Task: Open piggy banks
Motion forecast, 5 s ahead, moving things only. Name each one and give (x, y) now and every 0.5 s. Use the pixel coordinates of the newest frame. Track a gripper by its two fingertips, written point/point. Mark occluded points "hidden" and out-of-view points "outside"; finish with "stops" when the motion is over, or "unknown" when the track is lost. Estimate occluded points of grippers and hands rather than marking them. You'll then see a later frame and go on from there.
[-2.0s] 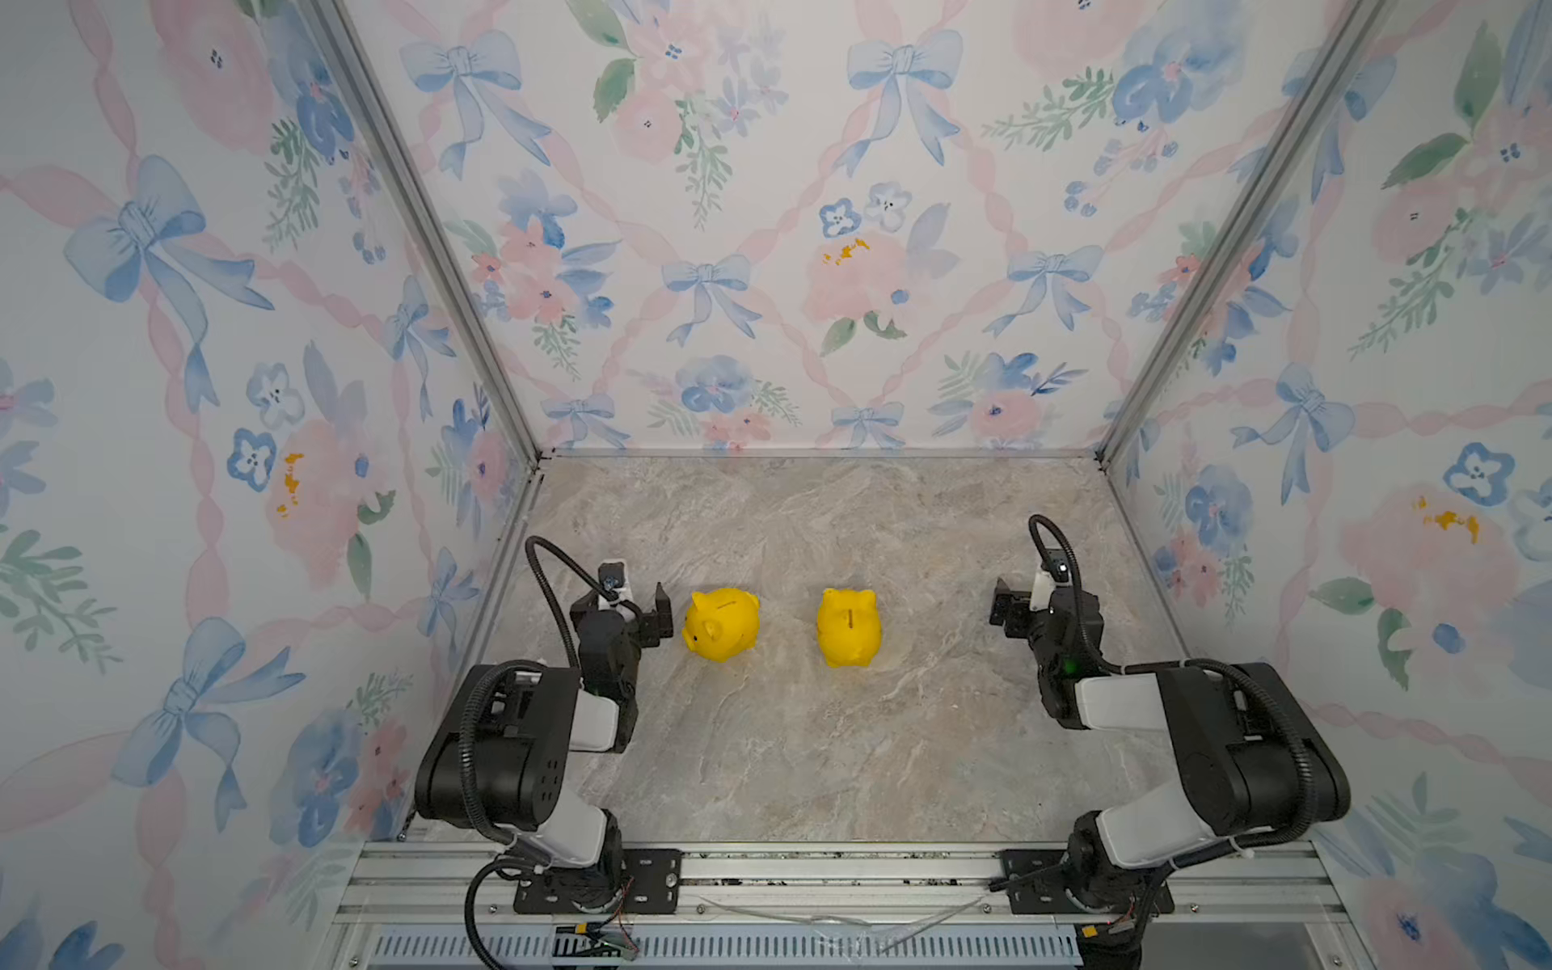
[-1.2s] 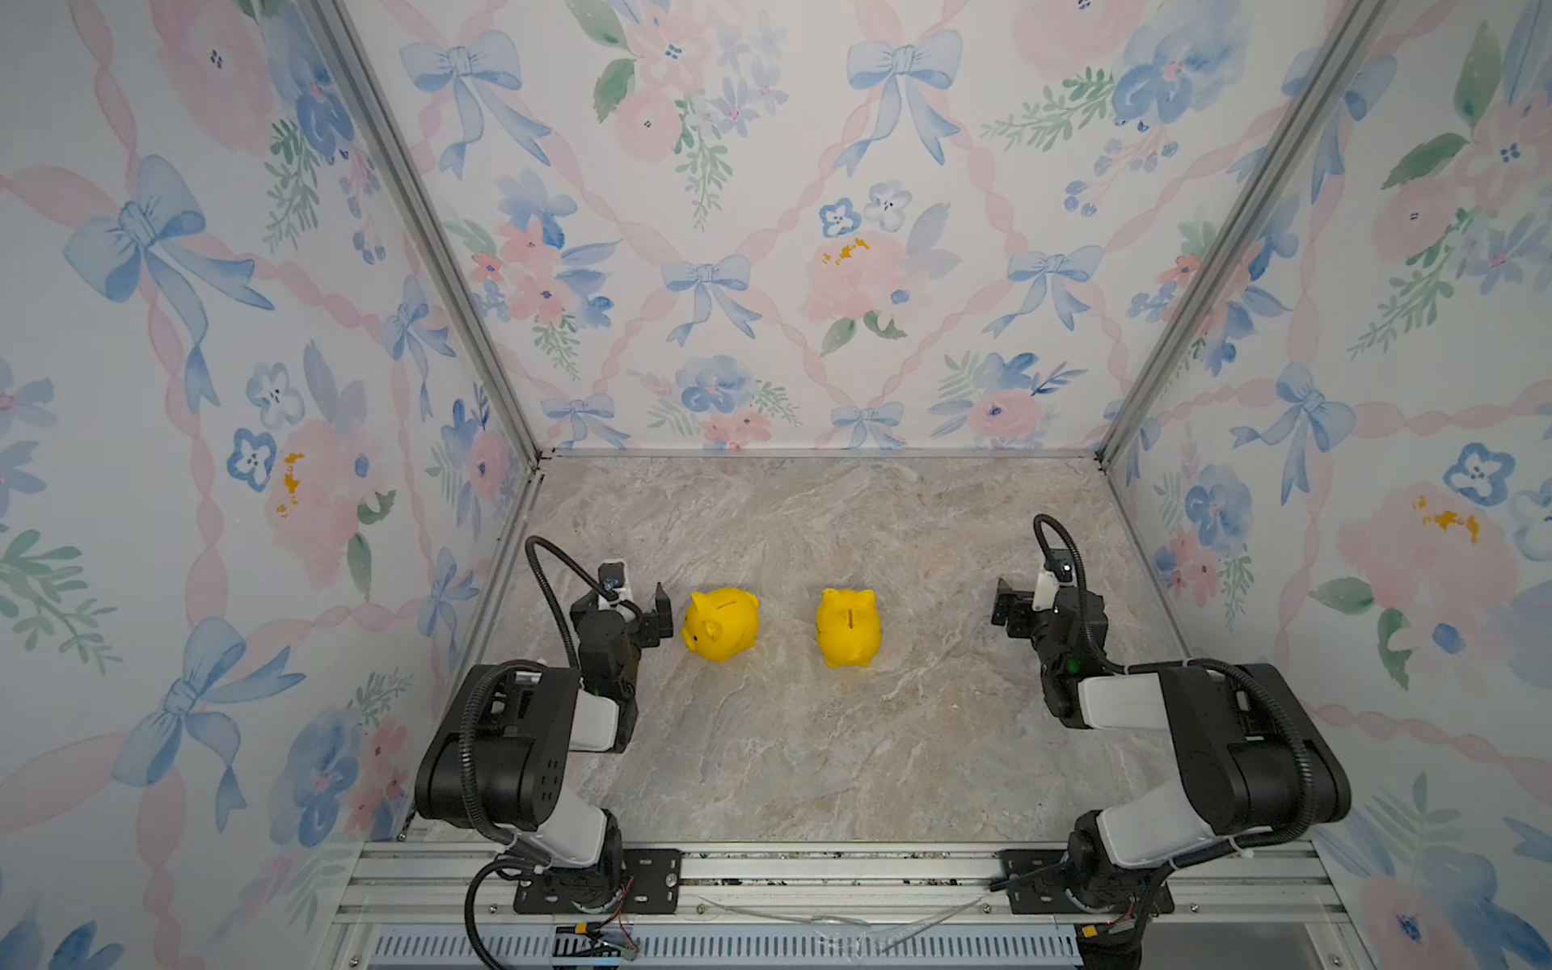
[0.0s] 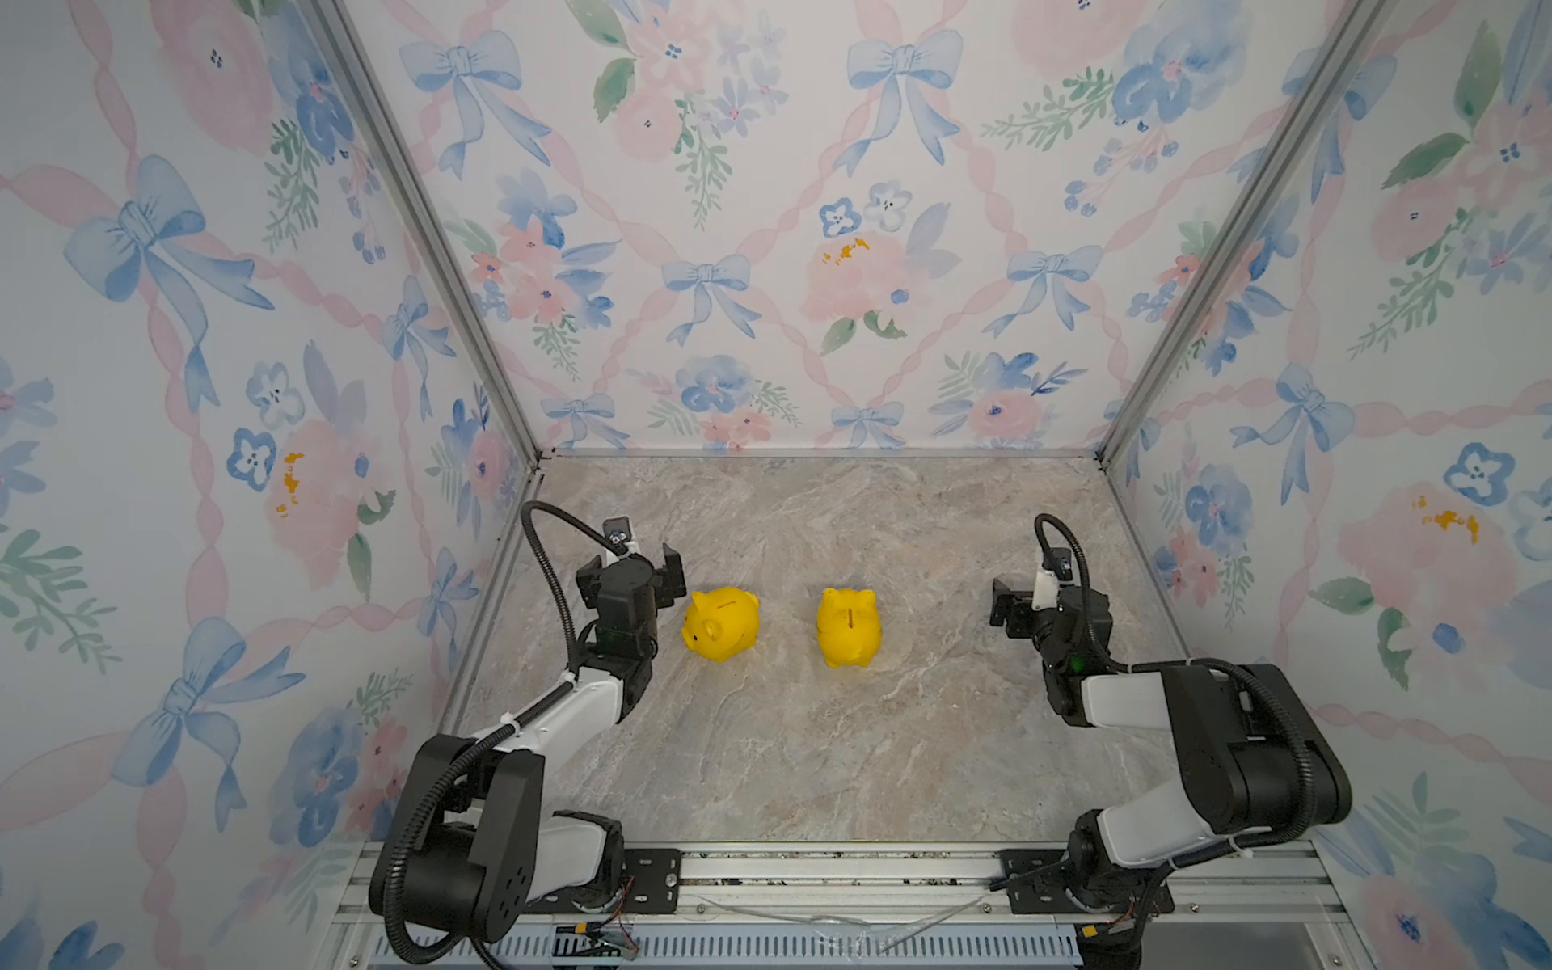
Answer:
yellow piggy bank: (849, 626) (849, 626) (849, 626) (849, 626) (849, 626) (849, 626) (855, 628) (875, 637) (894, 646) (922, 660) (909, 667)
robot's left gripper: (601, 558)/(665, 547) (629, 545)/(693, 535) (738, 563)/(802, 570) (819, 602)/(881, 616) (833, 608)/(896, 623) (824, 591)/(886, 605) (826, 586)/(886, 601) (828, 587)/(881, 599) (844, 596)/(895, 611) (929, 626)/(974, 644) (894, 625)/(938, 636)
robot's right gripper: (997, 582)/(1054, 583) (949, 543)/(1007, 533) (920, 563)/(974, 555) (953, 592)/(1003, 599) (954, 589)/(1002, 596) (952, 591)/(997, 598) (951, 590)/(997, 597) (950, 589)/(995, 595) (950, 586)/(994, 595) (1016, 582)/(1059, 609) (991, 594)/(1033, 615)

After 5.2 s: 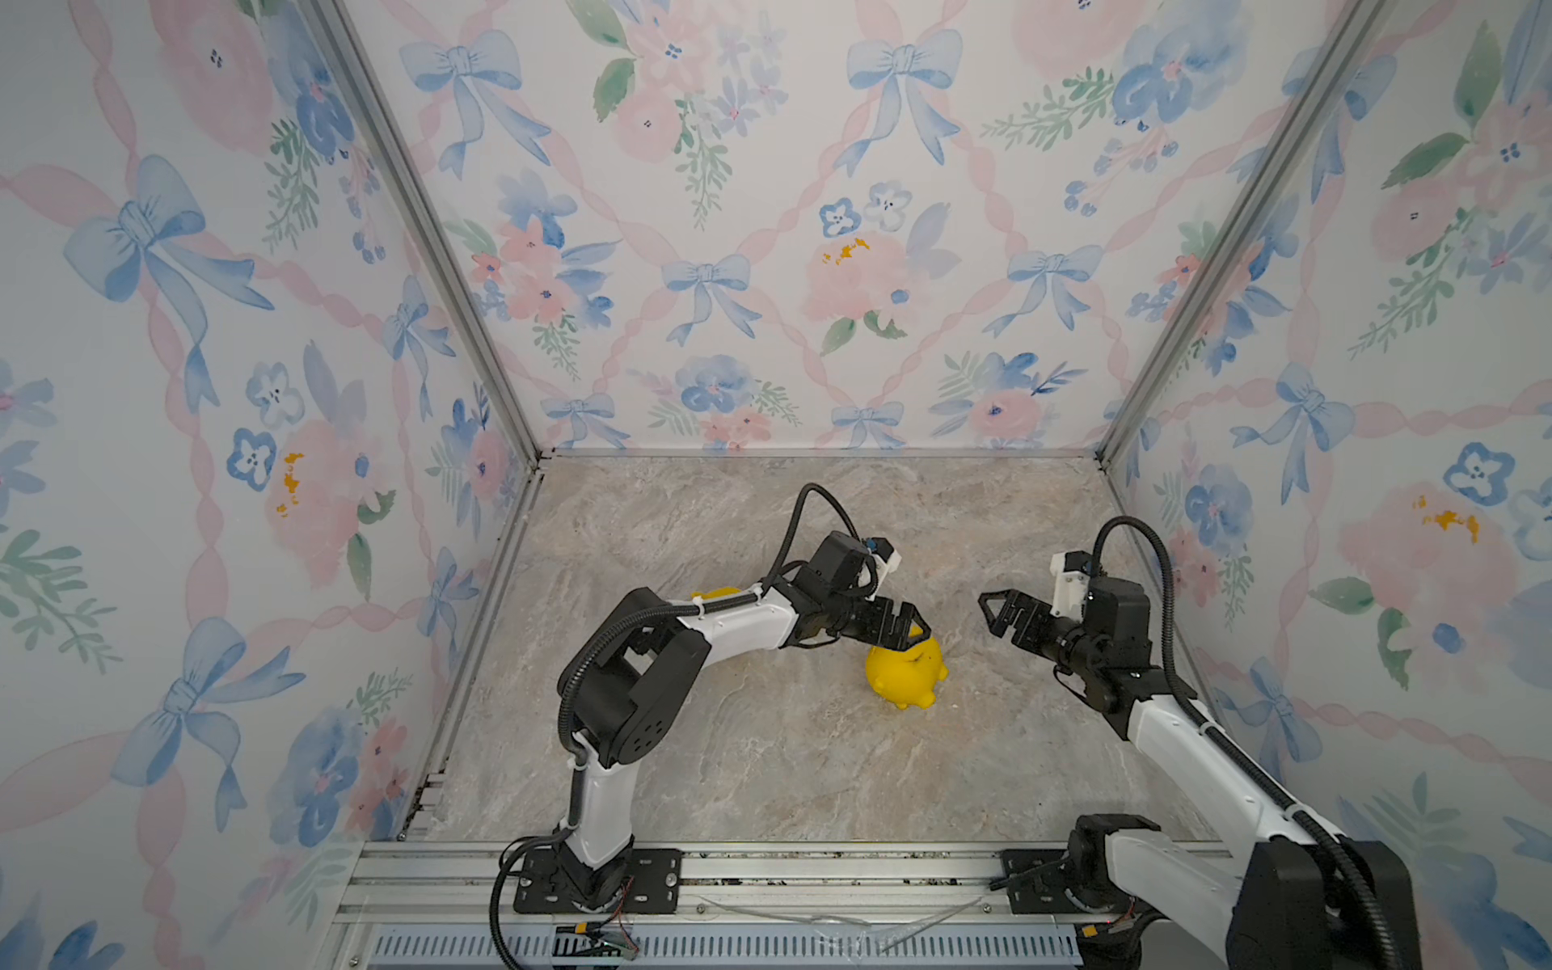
yellow piggy bank: (905, 669) (878, 657) (878, 655) (886, 656) (879, 648) stops
robot's left gripper: (883, 622)/(929, 633) (854, 605)/(900, 613) (829, 593)/(876, 602) (809, 595)/(856, 613) (824, 608)/(875, 636) (834, 624)/(883, 651) (851, 604)/(899, 633) (850, 607)/(899, 634) (843, 617)/(888, 639) stops
robot's right gripper: (981, 599)/(1024, 617) (961, 602)/(1006, 617) (945, 604)/(990, 615) (942, 623)/(991, 637) (958, 652)/(998, 665) (947, 653)/(975, 662) (940, 652)/(963, 660) (917, 660)/(939, 666) (911, 652)/(930, 657) (905, 657)/(919, 661) (892, 672)/(904, 675)

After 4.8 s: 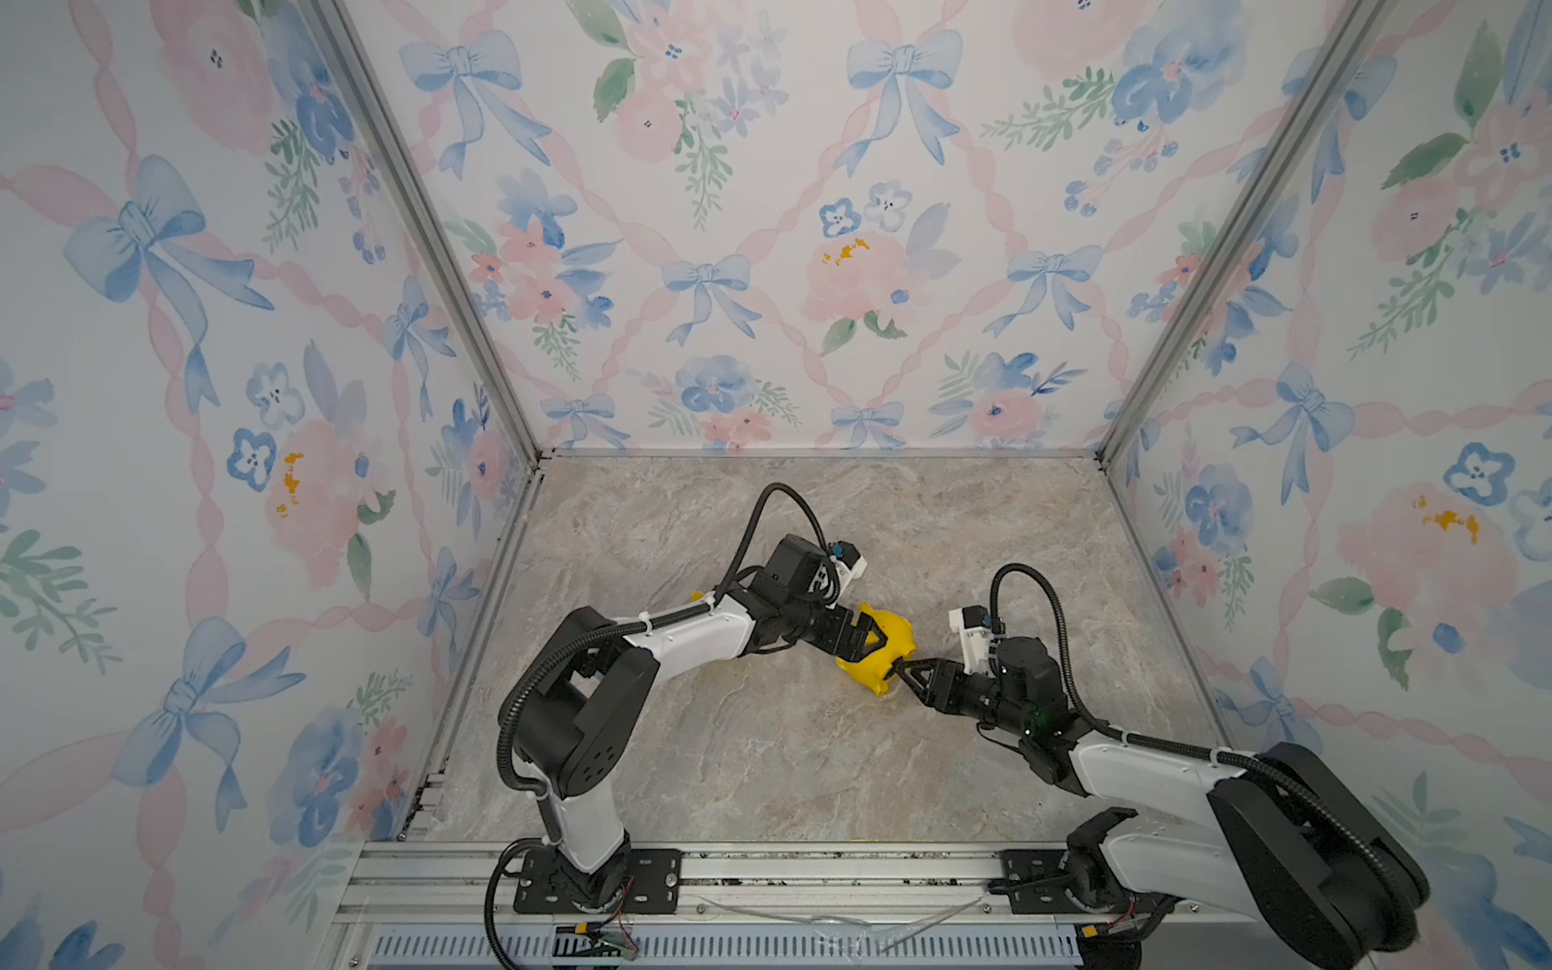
robot's right gripper: (897, 667)/(911, 670) (887, 669)/(897, 670) (889, 666)/(897, 667) stops

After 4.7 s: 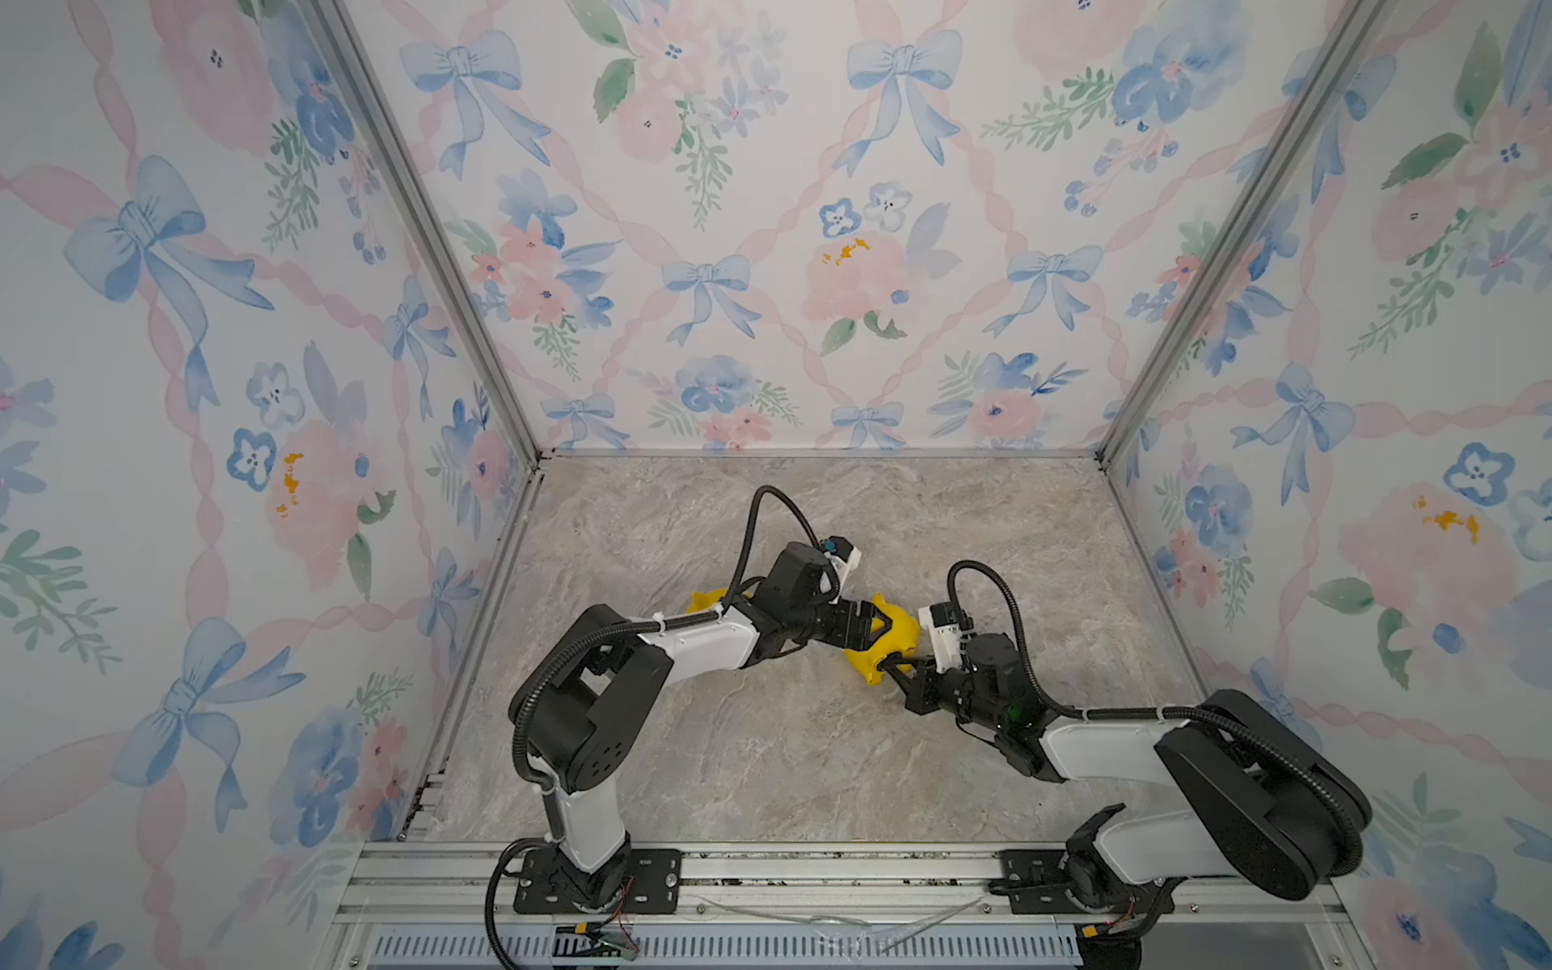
yellow piggy bank: (880, 638) (877, 639) (874, 641) (865, 645) (856, 650) stops
robot's left gripper: (852, 618)/(892, 629) (854, 618)/(893, 626) (856, 616)/(895, 624) (860, 617)/(897, 624) (853, 621)/(890, 626) (825, 631)/(865, 631) stops
robot's right gripper: (885, 663)/(886, 663) (884, 665)/(884, 665) (880, 668)/(881, 667) (876, 672)/(877, 671) (873, 674)/(874, 674) (858, 679)/(859, 679) (851, 681)/(860, 671) (876, 674)/(889, 664) (880, 669)/(890, 661) (874, 672)/(884, 664) (870, 676)/(879, 668)

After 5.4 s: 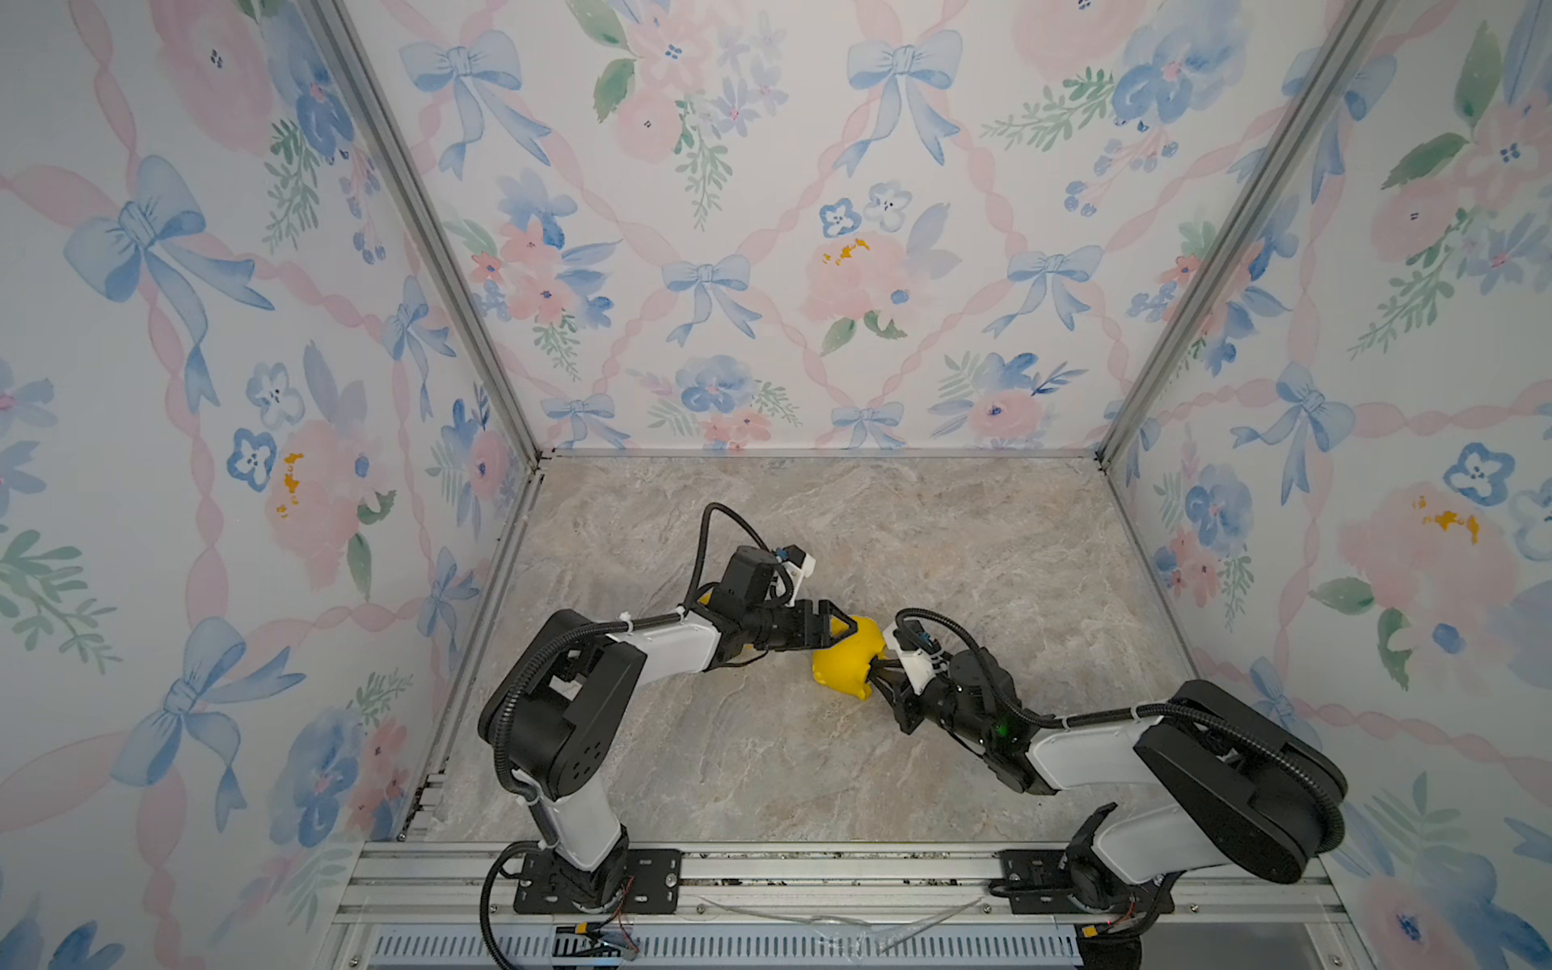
yellow piggy bank: (846, 655) (841, 655) (841, 655) (840, 655) (836, 655) (833, 656) (835, 664) (835, 685) (832, 711) stops
black round plug: (873, 669) (861, 672) (858, 674) (857, 674) (852, 674) (849, 676) hidden hidden (841, 788) stops
robot's left gripper: (819, 635)/(854, 631) (820, 633)/(854, 630) (820, 633)/(854, 630) (820, 632)/(854, 629) (819, 629)/(852, 626) (818, 629)/(852, 625) (818, 629)/(851, 626) (812, 639)/(849, 634) (792, 654)/(836, 648) (794, 654)/(835, 653) (791, 676)/(831, 676)
robot's right gripper: (867, 671)/(873, 665) (857, 674)/(858, 672) (858, 673)/(859, 672) (856, 675)/(856, 674) (848, 676)/(849, 675) (848, 676)/(848, 675) (841, 694)/(864, 662) (893, 673)/(932, 643) (875, 694)/(910, 678) (867, 724)/(898, 703) (853, 749)/(884, 723)

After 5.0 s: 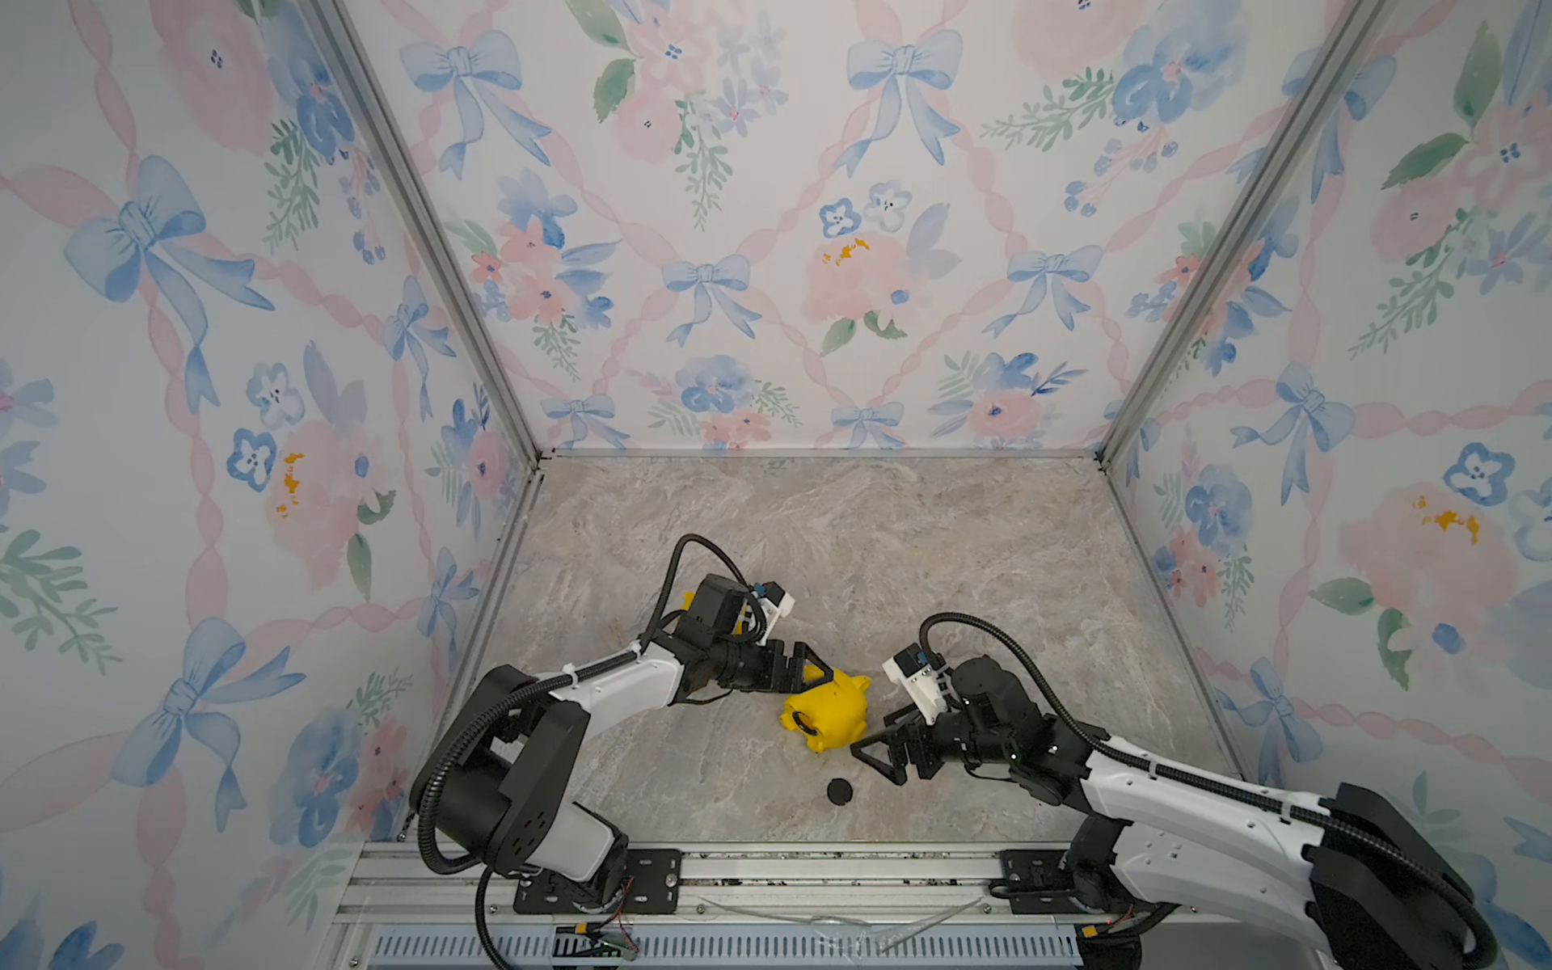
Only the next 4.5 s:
robot's left gripper: (791, 676)/(831, 676) (777, 689)/(818, 688) (747, 659)/(795, 656) (765, 655)/(809, 654) (771, 656)/(814, 653) (771, 658)/(814, 655) (771, 662)/(814, 658) (769, 665)/(812, 661) (765, 674)/(805, 668) (771, 683)/(805, 677)
robot's right gripper: (853, 749)/(884, 723) (858, 736)/(896, 716) (862, 665)/(902, 651) (874, 664)/(912, 653) (867, 662)/(898, 662) (849, 678)/(876, 676) (839, 678)/(869, 675) (833, 682)/(865, 677) (843, 677)/(871, 673) (846, 674)/(873, 670)

